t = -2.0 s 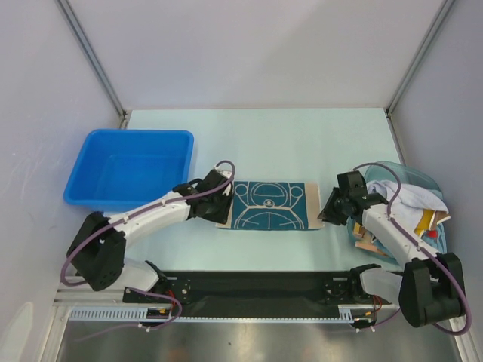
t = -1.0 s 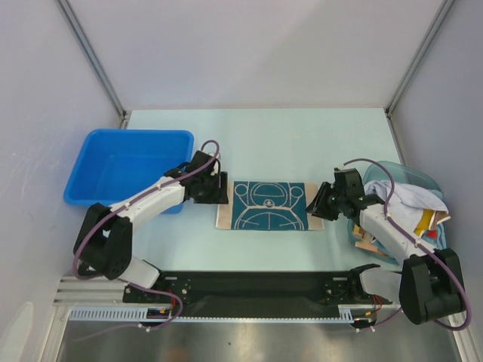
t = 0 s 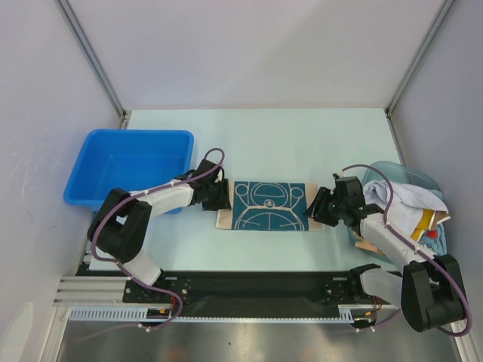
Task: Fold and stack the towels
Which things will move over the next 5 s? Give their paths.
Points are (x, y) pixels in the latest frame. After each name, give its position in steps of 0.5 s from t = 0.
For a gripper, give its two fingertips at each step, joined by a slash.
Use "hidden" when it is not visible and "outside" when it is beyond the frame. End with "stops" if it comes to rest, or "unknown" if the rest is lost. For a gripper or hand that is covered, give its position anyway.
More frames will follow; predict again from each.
teal patterned towel: (269, 206) (265, 205) (248, 200) (216, 186) (184, 171) (156, 170) (140, 176) (137, 177) stops
robot's left gripper: (219, 209)/(230, 208) (225, 207)/(225, 207) (206, 192)/(206, 192) (174, 165)/(174, 165) (136, 154)/(136, 154) (122, 165)/(122, 165) (105, 177)/(105, 177) (90, 162)/(105, 160) (132, 130)/(158, 129) (201, 153)/(228, 160) (207, 165)/(233, 174)
robot's right gripper: (305, 214)/(314, 218) (301, 207)/(321, 216) (301, 201)/(321, 209) (301, 200)/(322, 207) (303, 198)/(325, 205) (301, 194)/(322, 200) (298, 190)/(319, 195) (298, 191)/(319, 196) (303, 172)/(325, 178) (372, 160)/(393, 177) (407, 177)/(418, 198)

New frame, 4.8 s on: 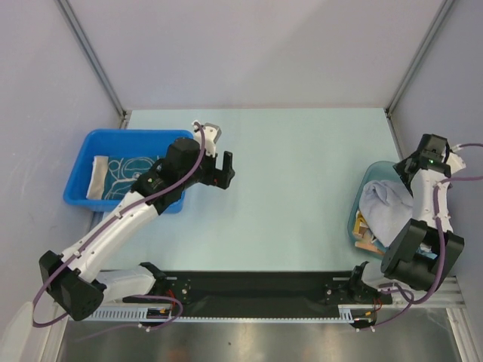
pale lavender towel: (398, 208) (398, 208) (377, 181) (300, 151) (281, 195) stops
robot's left gripper: (208, 163)/(233, 172) (207, 164)/(232, 173) (207, 163)/(232, 173) (202, 157)/(228, 166) (212, 169)/(234, 173) (225, 173)/(244, 174) (230, 182)/(245, 181) (230, 182)/(243, 180) (236, 180)/(246, 178) (241, 180)/(244, 179) (242, 178)/(242, 178)
robot's right gripper: (402, 175)/(416, 196) (409, 189)/(413, 197) (375, 102)/(375, 102) (312, 141)/(312, 141) (299, 191)/(313, 195) (272, 138)/(281, 139) (272, 140)/(278, 142) (268, 143)/(271, 144) (270, 142)/(272, 143) (270, 141)/(272, 142) (278, 144)/(278, 144)

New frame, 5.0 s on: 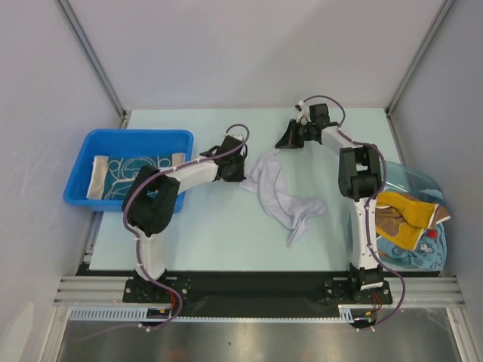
pale lavender towel: (281, 196) (278, 156) (266, 168) (279, 199) (264, 176) (266, 182) (266, 195) stops
robot's left gripper: (242, 179)/(242, 179) (229, 125)/(229, 125) (215, 141)/(215, 141) (236, 123)/(236, 123) (238, 111)/(238, 111) (234, 137)/(234, 137) (235, 169)/(235, 169) (235, 201)/(235, 201) (226, 207)/(237, 211) (224, 219)/(236, 221) (221, 224)/(232, 224)
robot's right gripper: (277, 146)/(277, 146) (295, 87)/(295, 87) (319, 137)/(319, 137) (301, 114)/(301, 114) (289, 120)/(289, 120) (293, 122)/(293, 122) (294, 164)/(294, 164) (298, 193)/(298, 193) (301, 207)/(307, 208) (293, 219)/(298, 220) (296, 221)/(296, 221)

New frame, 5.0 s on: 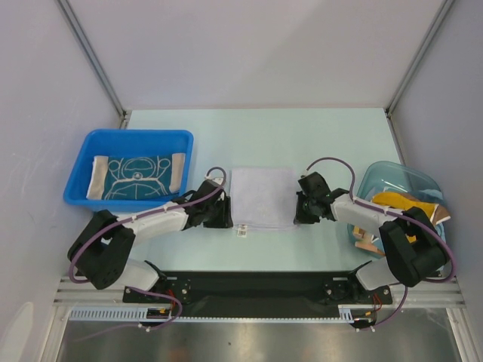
robot's left gripper: (221, 224)/(232, 224) (226, 223)/(236, 222) (225, 221)/(234, 220) (227, 222)/(232, 221) (230, 217)/(230, 217) (232, 216)/(232, 216) (236, 225)/(236, 225) (238, 228)/(238, 228) (237, 235)/(237, 235) (230, 212)/(242, 212) (229, 185)/(236, 186)
robot's right gripper: (295, 221)/(296, 221) (293, 221)/(293, 221) (293, 221)/(293, 221) (295, 220)/(295, 220) (296, 218)/(296, 218) (299, 213)/(299, 213) (303, 220)/(304, 220) (306, 219)/(306, 219) (306, 225)/(306, 225) (303, 209)/(309, 210) (291, 178)/(293, 178)

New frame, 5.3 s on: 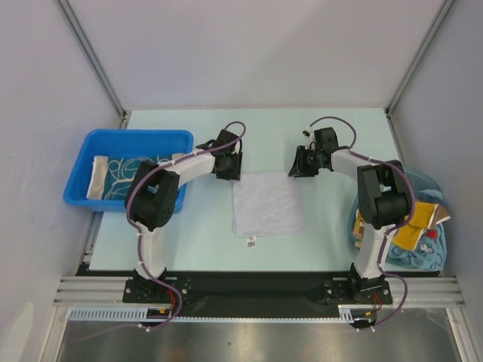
pale lavender towel: (269, 204) (269, 204) (269, 204) (269, 203) (271, 194) (273, 190) (274, 193) (275, 198) (275, 202) stops
robot's left gripper: (229, 178)/(239, 179) (230, 172)/(241, 175) (231, 174)/(238, 177) (239, 174)/(239, 174) (243, 162)/(243, 162) (242, 159)/(242, 159) (247, 183)/(247, 183) (246, 195)/(246, 195) (245, 206)/(245, 206) (242, 208)/(244, 210) (245, 202)/(252, 207)
robot's right gripper: (291, 174)/(295, 175) (295, 160)/(302, 160) (292, 172)/(295, 172) (297, 172)/(297, 172) (302, 165)/(302, 165) (305, 158)/(305, 158) (309, 175)/(309, 175) (308, 193)/(308, 193) (310, 198)/(310, 198) (308, 207)/(313, 208) (303, 193)/(306, 194)

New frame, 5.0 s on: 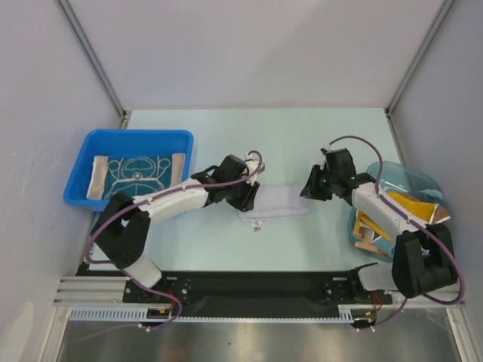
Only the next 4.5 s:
pale lavender towel: (274, 204) (274, 204) (274, 204) (275, 204) (276, 204) (276, 204) (276, 204) (276, 204) (275, 204) (257, 195)
robot's left gripper: (246, 203)/(253, 208) (243, 216)/(251, 220) (232, 202)/(246, 204) (233, 212)/(246, 212) (233, 212)/(245, 212) (241, 213)/(242, 213) (231, 209)/(244, 208) (240, 207)/(248, 206) (246, 204)/(246, 204) (231, 185)/(231, 185)
robot's right gripper: (302, 194)/(305, 195) (301, 213)/(303, 213) (302, 205)/(305, 205) (304, 209)/(309, 211) (308, 214)/(312, 215) (309, 214)/(310, 215) (310, 214)/(310, 215) (309, 214)/(311, 215) (300, 201)/(321, 206) (301, 193)/(322, 198)

